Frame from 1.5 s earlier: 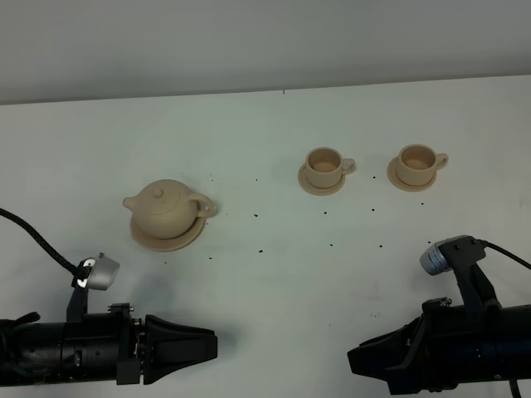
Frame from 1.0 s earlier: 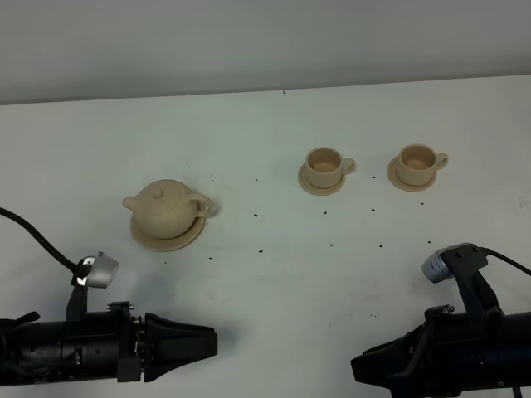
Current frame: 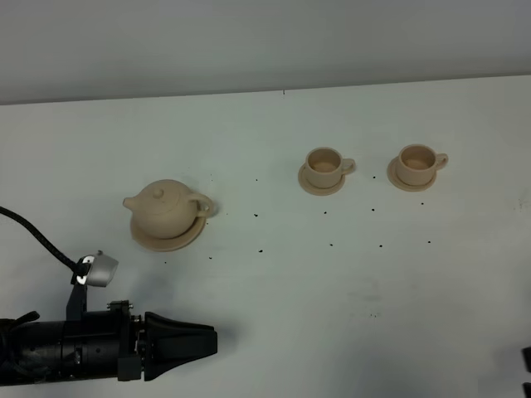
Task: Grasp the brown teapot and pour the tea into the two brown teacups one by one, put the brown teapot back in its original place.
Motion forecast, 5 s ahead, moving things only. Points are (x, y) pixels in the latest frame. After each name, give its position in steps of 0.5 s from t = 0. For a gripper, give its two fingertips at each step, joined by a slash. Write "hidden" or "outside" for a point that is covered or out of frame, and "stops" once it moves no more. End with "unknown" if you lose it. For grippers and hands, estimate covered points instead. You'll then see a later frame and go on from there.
left gripper: (217, 351)/(216, 333) (244, 277)/(243, 260) (270, 203)/(270, 188) (288, 138)/(288, 123) (260, 112)/(261, 98) (213, 127)/(195, 121) (211, 150)/(192, 143) (214, 164)/(197, 158) (218, 179)/(201, 174) (222, 186)/(205, 181) (225, 185)/(209, 181)

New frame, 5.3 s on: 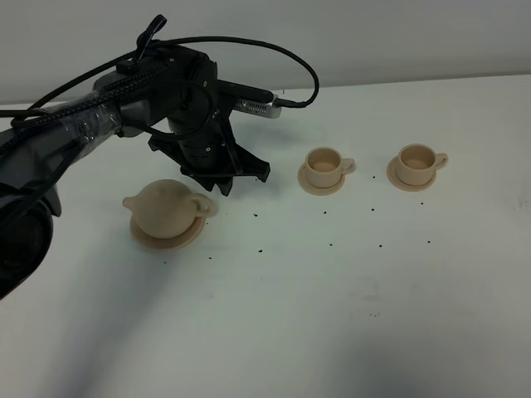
left gripper: (226, 196)/(210, 191) (223, 199)/(207, 195) (219, 206)/(203, 201) (214, 215)/(199, 208) (207, 223)/(193, 214) (205, 226)/(192, 217) (207, 226)/(194, 218) (212, 226)/(198, 218) (225, 227)/(211, 220) (239, 227)/(224, 221) (253, 227)/(238, 223)

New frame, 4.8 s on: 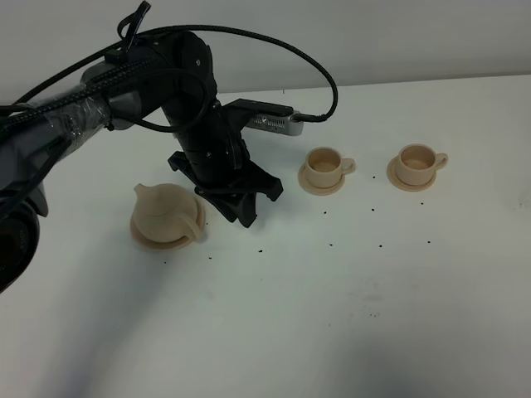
left gripper: (247, 227)/(232, 222) (261, 227)/(245, 224) (275, 226)/(258, 227) (239, 248)/(220, 247) (241, 234)/(223, 238) (232, 236)/(214, 241) (218, 241)/(200, 246) (205, 245)/(186, 251) (194, 249)/(175, 254) (183, 253)/(164, 256) (176, 245)/(157, 246)

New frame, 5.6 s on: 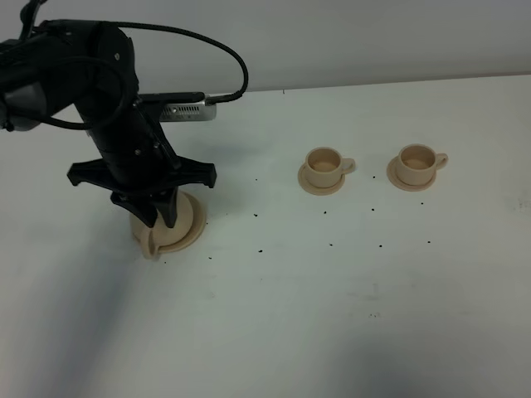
left gripper: (170, 227)/(151, 227) (145, 219)/(125, 218) (131, 244)/(111, 242) (142, 245)/(119, 243) (153, 247)/(126, 244) (161, 248)/(131, 245) (159, 247)/(127, 244) (157, 245)/(126, 243) (155, 245)/(133, 244) (151, 246)/(137, 245) (150, 246)/(138, 245)

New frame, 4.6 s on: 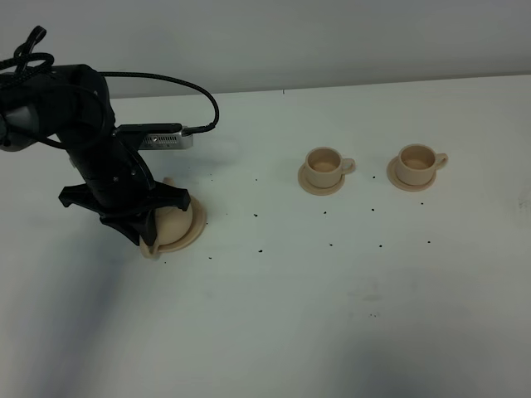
brown teapot: (161, 216) (161, 216) (163, 213) (172, 196) (181, 179) (194, 170) (202, 169) (205, 165) (213, 159) (229, 165) (267, 176)
left gripper: (150, 246)/(138, 245) (150, 246)/(138, 245) (150, 242)/(137, 241) (154, 225)/(142, 224) (157, 209)/(147, 207) (166, 200)/(156, 196) (172, 198)/(162, 194) (176, 195)/(166, 190) (184, 189)/(174, 185) (200, 195)/(191, 190) (238, 207)/(228, 203)

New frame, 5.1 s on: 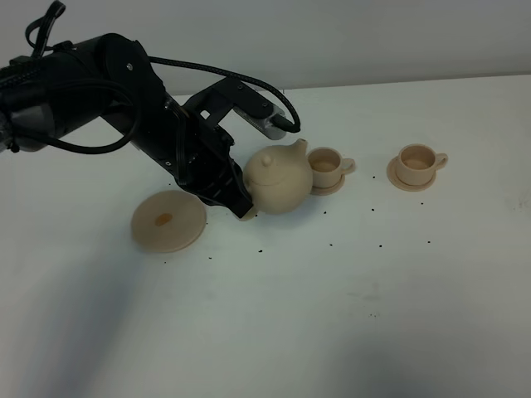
brown teapot: (278, 179) (315, 190) (327, 196) (324, 194) (309, 184) (317, 164) (326, 154) (322, 140) (313, 129) (309, 116) (359, 117)
left gripper: (248, 211)/(238, 206) (283, 226)/(274, 221) (297, 233)/(287, 228) (293, 230)/(283, 226) (276, 217)/(267, 211) (283, 187)/(276, 181) (291, 167)/(285, 159) (286, 149)/(282, 140) (275, 136)/(272, 128) (272, 123)/(269, 115) (321, 124)/(318, 116)

